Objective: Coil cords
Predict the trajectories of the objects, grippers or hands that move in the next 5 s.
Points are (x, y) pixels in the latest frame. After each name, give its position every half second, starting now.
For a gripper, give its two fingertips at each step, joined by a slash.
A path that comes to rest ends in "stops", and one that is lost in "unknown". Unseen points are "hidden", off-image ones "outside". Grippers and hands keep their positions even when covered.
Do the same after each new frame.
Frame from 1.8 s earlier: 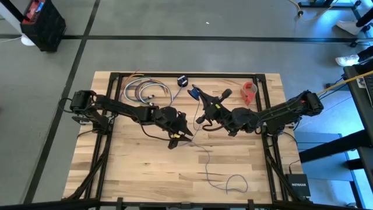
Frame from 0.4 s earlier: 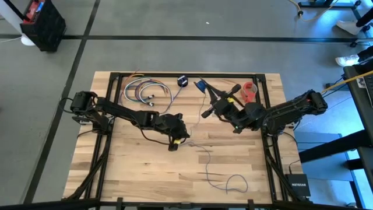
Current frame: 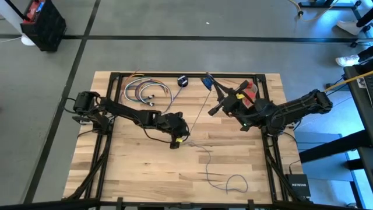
blue spool: (207, 82) (209, 80) (209, 85) (205, 90) (198, 101) (190, 110) (189, 111) stops
thin gray cord: (213, 155) (213, 154) (211, 154) (212, 157) (213, 160) stops
robot's left gripper: (188, 137)/(188, 137) (189, 135)/(189, 137) (179, 131)/(179, 137) (181, 127)/(180, 133) (196, 123)/(196, 130) (198, 126)/(197, 132) (203, 126)/(203, 132) (205, 127)/(204, 134) (205, 125)/(205, 131) (204, 127)/(204, 127) (203, 123)/(203, 123)
robot's right gripper: (214, 79)/(214, 79) (215, 79)/(215, 78) (214, 82)/(215, 82) (216, 83)/(216, 82) (200, 100)/(200, 100) (195, 105)/(195, 105) (193, 108)/(193, 108) (192, 108)/(192, 108) stops

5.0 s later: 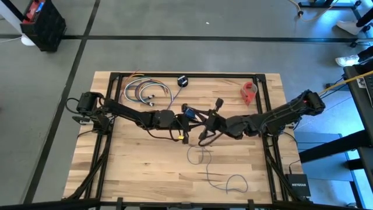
blue spool: (190, 113) (191, 122) (192, 123) (192, 122) (192, 124) (191, 125) stops
robot's left gripper: (203, 123)/(203, 123) (200, 124)/(200, 125) (200, 124)/(200, 125) (202, 128)/(201, 135) (206, 135)/(205, 141) (207, 138)/(206, 144) (207, 140)/(206, 143) (207, 142)/(206, 144) (207, 141)/(206, 146) (207, 142)/(206, 145) (207, 134)/(207, 134)
robot's right gripper: (193, 111)/(193, 111) (195, 119)/(195, 119) (195, 121)/(196, 120) (196, 120)/(196, 120) (196, 120)/(196, 120) (194, 121)/(194, 121) (193, 122)/(193, 122) stops

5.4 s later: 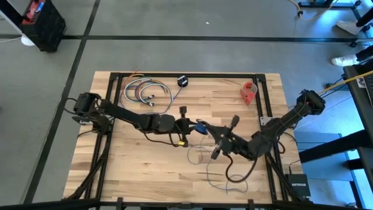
blue spool: (200, 128) (203, 128) (202, 120) (200, 114) (198, 110) (194, 108) (193, 109) (192, 110) (190, 112) (190, 113) (193, 118)
robot's left gripper: (202, 124)/(202, 124) (191, 115)/(191, 115) (189, 115)/(189, 116) (187, 118)/(187, 119) (192, 119)/(193, 124) (199, 120)/(199, 126) (200, 121)/(200, 127) (200, 124)/(200, 127) (200, 127)/(200, 127) (200, 122)/(200, 122) (189, 110)/(189, 110)
robot's right gripper: (205, 126)/(205, 125) (207, 128)/(207, 127) (205, 116)/(205, 116) (203, 112)/(203, 112) (201, 107)/(202, 106) (198, 104)/(198, 104) (197, 105)/(197, 105) (195, 108)/(196, 107) (194, 109)/(194, 108) (194, 112)/(194, 111) (198, 116)/(198, 115)

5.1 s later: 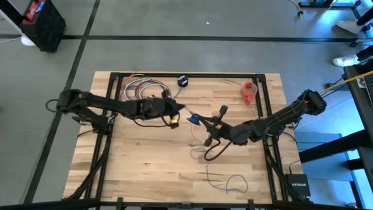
blue spool: (194, 120) (196, 113) (192, 115) (190, 113) (188, 108) (190, 106) (190, 107) (190, 110) (191, 119) (193, 123) (196, 118)
robot's left gripper: (185, 105)/(185, 105) (185, 115)/(185, 115) (194, 119)/(194, 120) (197, 122)/(197, 122) (197, 121)/(197, 126) (195, 123)/(195, 129) (194, 125)/(194, 130) (198, 126)/(198, 126) (193, 120)/(193, 120) (183, 112)/(183, 112) (185, 118)/(185, 119)
robot's right gripper: (198, 118)/(198, 117) (198, 109)/(198, 109) (192, 112)/(193, 112) (193, 108)/(193, 107) (191, 104)/(192, 104) (194, 104)/(194, 104) (194, 104)/(194, 104) (192, 107)/(192, 107) (197, 116)/(198, 116) (198, 125)/(198, 125) (199, 115)/(199, 115)

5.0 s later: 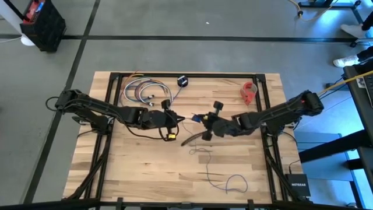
blue spool: (196, 118) (192, 116) (194, 114) (196, 112) (196, 112) (196, 112) (196, 112) (191, 112) (185, 112) stops
robot's left gripper: (185, 118)/(185, 119) (185, 120)/(185, 120) (185, 116)/(186, 121) (181, 122)/(181, 128) (185, 125)/(185, 131) (188, 124)/(188, 130) (189, 125)/(189, 126) (195, 128)/(195, 128) (197, 125)/(197, 126) (197, 123)/(197, 124) (198, 117)/(198, 117)
robot's right gripper: (199, 115)/(199, 115) (193, 113)/(193, 112) (198, 109)/(198, 108) (199, 109)/(199, 109) (199, 109)/(199, 109) (199, 109)/(199, 109) (199, 109)/(199, 109) (191, 110)/(191, 109) (187, 109)/(187, 109) stops

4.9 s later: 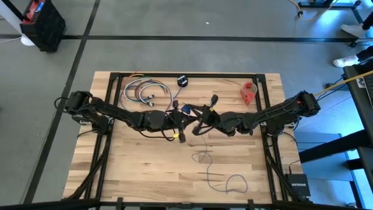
blue spool: (186, 110) (184, 109) (185, 110) (188, 113) (190, 116) (191, 115) (191, 116) (189, 117) (188, 119) (186, 121) (185, 123)
robot's left gripper: (198, 117)/(198, 117) (197, 117)/(197, 118) (196, 119)/(196, 121) (182, 127)/(182, 134) (175, 122)/(175, 128) (173, 117)/(174, 123) (179, 117)/(179, 124) (181, 116)/(181, 123) (179, 118)/(178, 125) (179, 119)/(179, 126) (181, 122)/(180, 129)
robot's right gripper: (187, 107)/(188, 107) (187, 106)/(187, 106) (187, 107)/(187, 107) (188, 108)/(188, 108) (190, 112)/(190, 111) (190, 111)/(190, 111) (190, 112)/(191, 111) (190, 113)/(190, 113) (188, 116)/(188, 115) (187, 117)/(187, 116) (184, 119)/(184, 119)

